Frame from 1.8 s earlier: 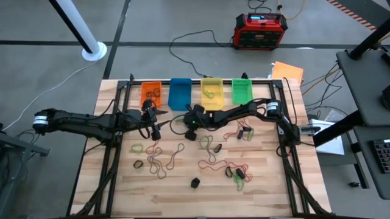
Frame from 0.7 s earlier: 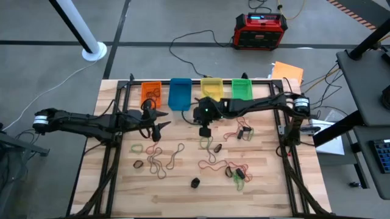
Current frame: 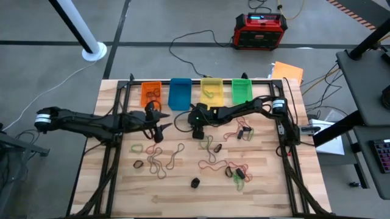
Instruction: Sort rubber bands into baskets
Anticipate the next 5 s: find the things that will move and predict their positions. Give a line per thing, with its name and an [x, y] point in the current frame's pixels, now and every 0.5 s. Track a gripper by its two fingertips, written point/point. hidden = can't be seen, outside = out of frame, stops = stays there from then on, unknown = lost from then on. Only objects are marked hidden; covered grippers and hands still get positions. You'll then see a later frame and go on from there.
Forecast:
robot's left gripper: [170, 116]/[172, 123] [173, 117]/[175, 123] [173, 116]/[175, 123] [174, 117]/[176, 124] [174, 118]/[176, 125] [173, 120]/[175, 127] [173, 120]/[175, 127] [174, 120]/[176, 127] [175, 120]/[177, 126] [175, 120]/[177, 127] [171, 134]/[173, 140]
robot's right gripper: [191, 126]/[192, 119] [193, 126]/[193, 126] [192, 111]/[192, 111] [194, 109]/[194, 109] [191, 127]/[191, 125] [189, 137]/[189, 130] [188, 137]/[188, 135] [191, 122]/[191, 122] [208, 92]/[208, 92] [209, 90]/[211, 88] [205, 94]/[208, 90]

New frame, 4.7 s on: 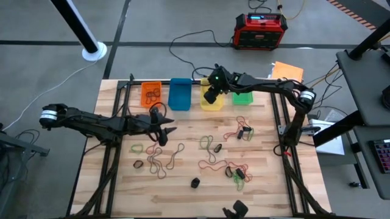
red rubber band: [152, 147] [152, 147] hidden hidden hidden hidden [152, 148] [157, 145] [167, 137] [178, 128] [183, 127]
robot's left gripper: [174, 122]/[176, 128] [158, 142]/[161, 146] [147, 144]/[151, 149] [147, 144]/[152, 149] [147, 144]/[152, 150] [153, 140]/[158, 146] [154, 141]/[158, 146] [158, 138]/[158, 139] [169, 133]/[169, 133] [180, 127]/[180, 127] [189, 124]/[189, 124]
robot's right gripper: [209, 90]/[212, 86] [202, 99]/[205, 95] [205, 110]/[207, 105] [208, 118]/[209, 113] [214, 123]/[215, 118] [218, 121]/[220, 116] [219, 118]/[220, 114] [218, 120]/[219, 116] [206, 123]/[207, 119] [191, 128]/[191, 119] [182, 128]/[183, 121]

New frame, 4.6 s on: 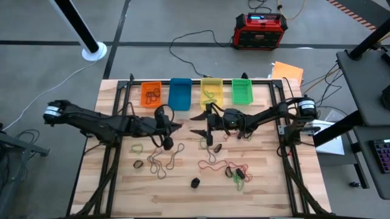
red rubber band: [180, 127] [184, 127] [187, 128] hidden hidden hidden hidden [242, 94] hidden hidden hidden
robot's left gripper: [182, 125]/[182, 125] [188, 124]/[188, 124] [185, 118]/[187, 122] [174, 105]/[178, 113] [172, 98]/[176, 106] [174, 101]/[176, 109] [176, 103]/[178, 111] [174, 120]/[177, 126] [163, 144]/[166, 151] [156, 146]/[159, 153] [153, 139]/[156, 147]
robot's right gripper: [190, 130]/[190, 119] [183, 127]/[183, 123] [185, 125]/[185, 125] [213, 102]/[213, 102] [235, 88]/[235, 88] [238, 90]/[238, 90] [237, 88]/[238, 87] [224, 91]/[228, 89] [212, 96]/[214, 92] [213, 99]/[215, 95] [215, 94]/[216, 90]

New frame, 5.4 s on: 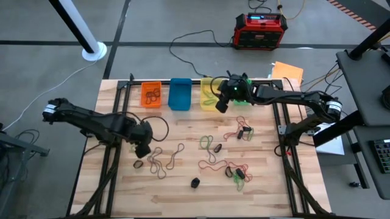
thin black rubber band: [155, 160] [155, 160] [155, 160] [155, 160] [161, 154] [166, 148] [169, 144] stops
robot's left gripper: [142, 138]/[145, 146] [152, 145]/[155, 153] [156, 147]/[158, 155] [154, 148]/[157, 154] [157, 150]/[157, 151] [165, 138]/[165, 138] [170, 132]/[170, 132] [167, 141]/[168, 143] [166, 142]/[168, 146] [167, 144]/[167, 144] [168, 133]/[168, 133]
robot's right gripper: [215, 95]/[217, 92] [216, 103]/[217, 99] [216, 103]/[218, 100] [216, 102]/[217, 99] [214, 101]/[216, 98] [210, 103]/[211, 100] [195, 114]/[196, 111] [196, 116]/[196, 110] stops

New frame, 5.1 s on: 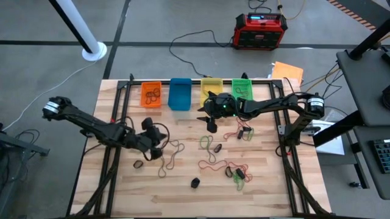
thin black rubber band: [169, 144] [169, 144] [169, 144] [168, 143] [164, 132] [156, 109] hidden hidden hidden hidden [152, 96]
robot's left gripper: [167, 136]/[167, 136] [164, 139]/[166, 143] [165, 139]/[166, 142] [168, 140]/[168, 140] [168, 128]/[168, 128] [156, 100]/[156, 100] [147, 90]/[147, 90] [147, 90]/[149, 91] [157, 96]/[161, 98] [173, 109]/[175, 114] [175, 110]/[177, 115]
robot's right gripper: [197, 118]/[197, 111] [197, 119]/[197, 112] [197, 119]/[197, 112] [197, 119]/[197, 112] [197, 119]/[197, 112] [197, 119]/[197, 112] [197, 119]/[197, 112] [197, 119]/[197, 112] [201, 123]/[202, 118] [206, 137]/[207, 131] [205, 136]/[205, 130]

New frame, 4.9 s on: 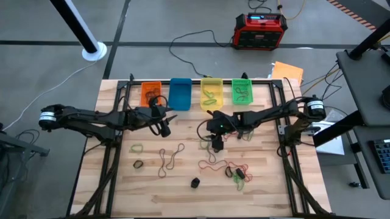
wide black rubber band: [218, 148] [218, 148] [218, 148] [218, 148] [213, 137] [207, 123] [202, 109] [195, 106] [194, 107] [194, 109] [195, 110]
robot's left gripper: [175, 109]/[177, 115] [175, 109]/[178, 114] [175, 109]/[177, 114] [175, 109]/[178, 114] [175, 109]/[178, 114] [176, 107]/[178, 112] [179, 103]/[181, 109] [187, 101]/[189, 108] [193, 103]/[195, 112] [196, 106]/[197, 113] [196, 110]/[196, 110]
robot's right gripper: [206, 136]/[206, 130] [208, 137]/[208, 131] [220, 149]/[219, 143] [220, 149]/[219, 143] [218, 146]/[218, 146] [216, 122]/[216, 122] [206, 104]/[206, 103] [199, 105]/[199, 105] [198, 106]/[198, 106] [199, 109]/[199, 109] [198, 110]/[198, 109]

